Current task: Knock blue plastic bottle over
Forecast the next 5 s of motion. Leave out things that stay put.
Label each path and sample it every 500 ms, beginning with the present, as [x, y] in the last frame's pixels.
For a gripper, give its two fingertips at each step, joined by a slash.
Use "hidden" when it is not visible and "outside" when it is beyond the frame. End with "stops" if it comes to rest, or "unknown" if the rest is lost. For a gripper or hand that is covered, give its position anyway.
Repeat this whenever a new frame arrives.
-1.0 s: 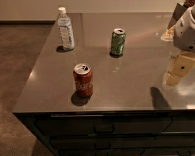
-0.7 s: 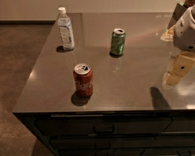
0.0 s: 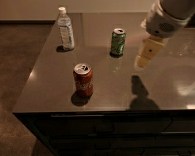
clear plastic bottle with blue label: [66, 30] [66, 30] [66, 30] [66, 30] [66, 30] [66, 30] [66, 30] [66, 30] [66, 30] [68, 29] [72, 29]
robot gripper: [138, 68]/[142, 25] [123, 54]/[130, 17] [109, 41]/[121, 10] [90, 35]/[104, 8] [76, 32]/[90, 7] [66, 31]/[80, 7] [58, 32]/[73, 9] [53, 34]/[68, 10] [53, 32]/[65, 15] [59, 28]/[67, 16] [63, 28]/[70, 17]

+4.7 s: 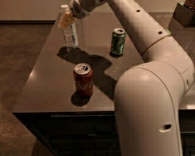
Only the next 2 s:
clear plastic bottle with blue label: [69, 28] [73, 29] [76, 34] [78, 40] [80, 45]
robot gripper: [61, 27]/[68, 17] [64, 29]/[70, 17] [67, 36]/[71, 22] [69, 44]/[72, 29] [70, 50]/[73, 34]

